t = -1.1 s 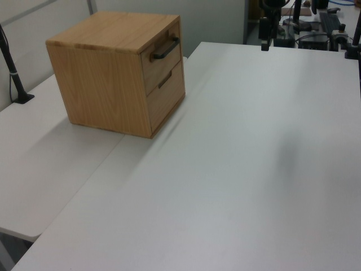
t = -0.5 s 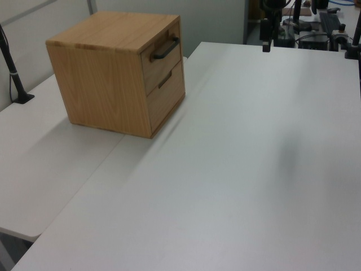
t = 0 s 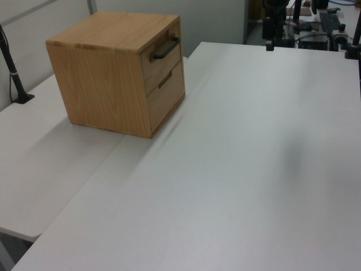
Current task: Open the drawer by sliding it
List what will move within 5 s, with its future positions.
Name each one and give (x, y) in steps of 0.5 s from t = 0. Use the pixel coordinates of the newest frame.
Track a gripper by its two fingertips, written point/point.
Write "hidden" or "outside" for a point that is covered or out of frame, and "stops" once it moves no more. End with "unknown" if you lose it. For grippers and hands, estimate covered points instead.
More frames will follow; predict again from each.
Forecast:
wooden drawer with black handle: (132, 55) (132, 55) (132, 55) (132, 55) (132, 55) (132, 55) (132, 55) (132, 55) (137, 56) (157, 58) (174, 60)
gripper: (279, 38)/(271, 50) (277, 43)/(259, 53) (255, 49)/(229, 49) (220, 54)/(198, 41) (191, 59)/(175, 41) (178, 56)/(167, 41) (173, 52)/(168, 46) (172, 50)/(170, 46) (175, 51)/(172, 47) (199, 53)/(197, 49) (219, 55)/(216, 52)

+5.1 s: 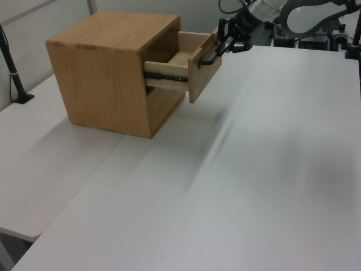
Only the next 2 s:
gripper: (220, 55)/(217, 52) (232, 54)/(219, 43) (265, 32)/(240, 23) (280, 39)/(255, 44) (288, 35)/(277, 48)

